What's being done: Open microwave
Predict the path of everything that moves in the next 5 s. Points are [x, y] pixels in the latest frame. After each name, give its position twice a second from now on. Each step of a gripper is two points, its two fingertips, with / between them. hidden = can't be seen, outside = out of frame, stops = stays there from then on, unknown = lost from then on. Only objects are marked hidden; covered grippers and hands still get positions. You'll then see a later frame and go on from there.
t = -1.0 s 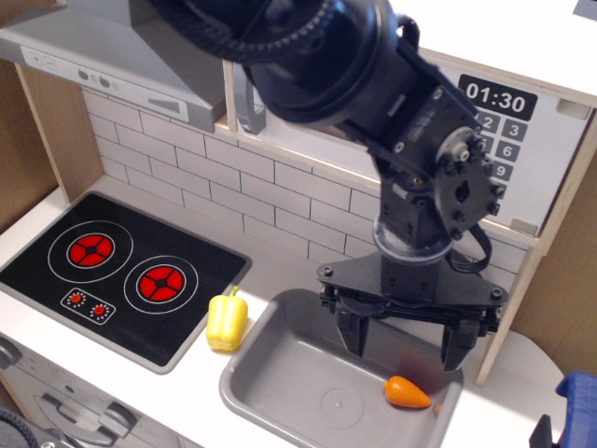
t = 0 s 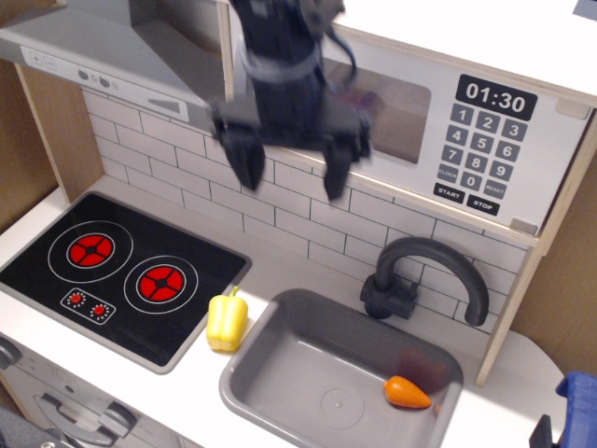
white microwave door: [396, 121] [396, 121] [396, 121] [396, 121] [396, 121] [390, 135] [381, 160] [378, 167] [378, 165] [378, 169] [378, 174]
black robot gripper: [252, 189]/[334, 200] [216, 123]/[290, 130] [206, 99]/[275, 107] [199, 89]/[259, 98] [223, 92]/[246, 101] [204, 126]/[228, 135] [179, 181]/[211, 194] [108, 194]/[164, 224] [77, 147]/[145, 161] [108, 146]/[180, 156] [139, 144]/[215, 152]

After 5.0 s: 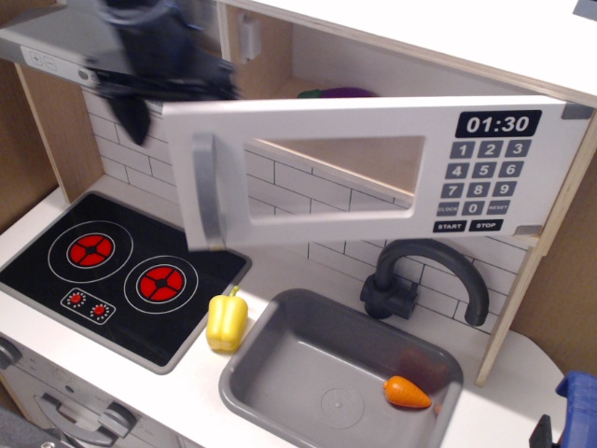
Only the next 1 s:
white microwave door: [378, 174] [430, 245] [483, 316]
black robot gripper: [139, 144]/[215, 152] [239, 232]/[319, 246] [339, 321]/[424, 341]

